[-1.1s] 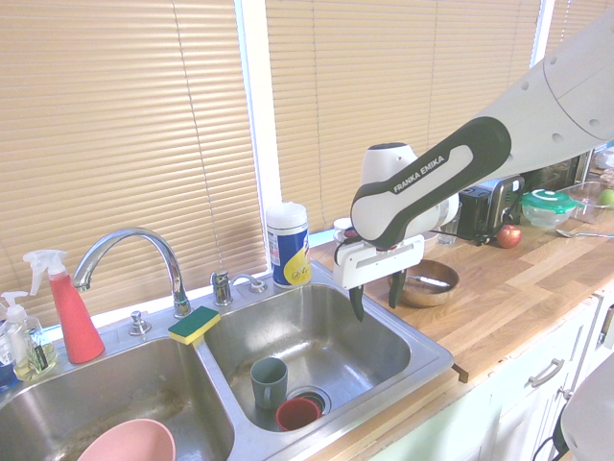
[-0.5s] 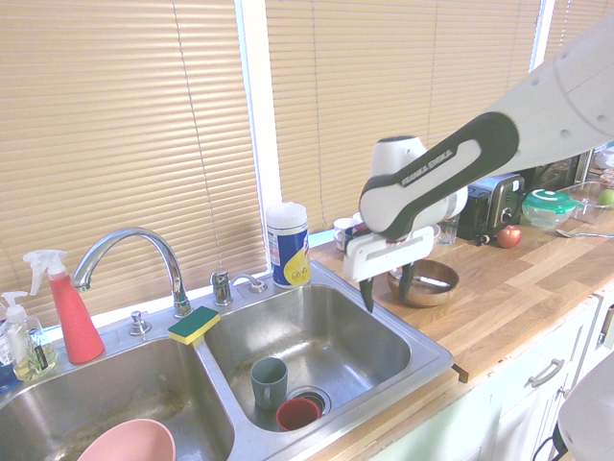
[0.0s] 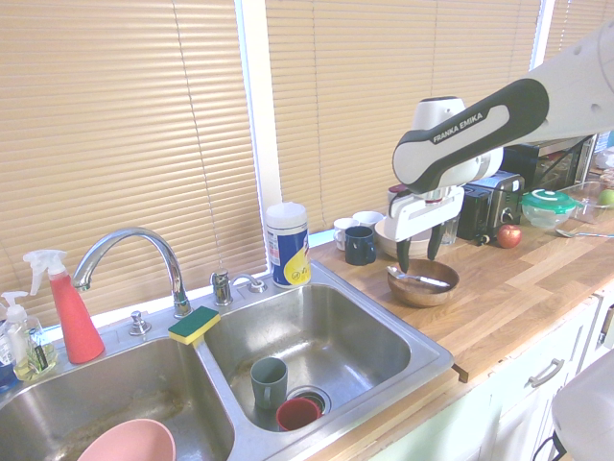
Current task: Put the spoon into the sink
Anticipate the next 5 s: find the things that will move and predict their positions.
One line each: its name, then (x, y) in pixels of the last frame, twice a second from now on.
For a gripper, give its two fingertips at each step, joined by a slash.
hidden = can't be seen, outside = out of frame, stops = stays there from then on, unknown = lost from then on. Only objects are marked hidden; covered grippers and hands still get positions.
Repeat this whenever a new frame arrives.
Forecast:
metal spoon: (418, 279) (418, 279) (418, 279) (418, 279) (418, 279) (418, 278) (418, 277) (418, 270) (411, 261) (379, 287) (349, 318)
robot gripper with black fingers: (405, 272)/(431, 259) (417, 273)/(435, 257) (417, 280)/(430, 262) (416, 287)/(427, 269) (420, 289)/(428, 273) (424, 288)/(429, 279) (425, 287)/(427, 283) (425, 280)/(427, 276) (417, 271)/(420, 267) (388, 299)/(390, 294) (358, 329)/(359, 325)

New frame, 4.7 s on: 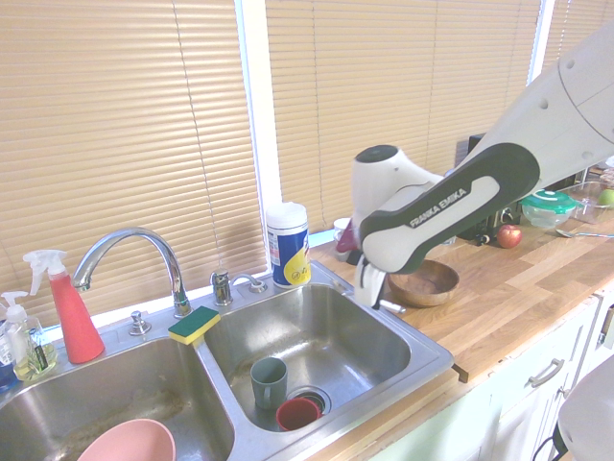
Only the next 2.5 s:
metal spoon: (367, 299) (340, 328) (323, 345) (308, 362) (293, 369) (291, 371)
robot gripper with black fingers: (376, 310)/(378, 305) (348, 339)/(350, 334) (331, 356)/(334, 352) (315, 372)/(318, 367) (299, 379)/(304, 373) (296, 381)/(302, 373)

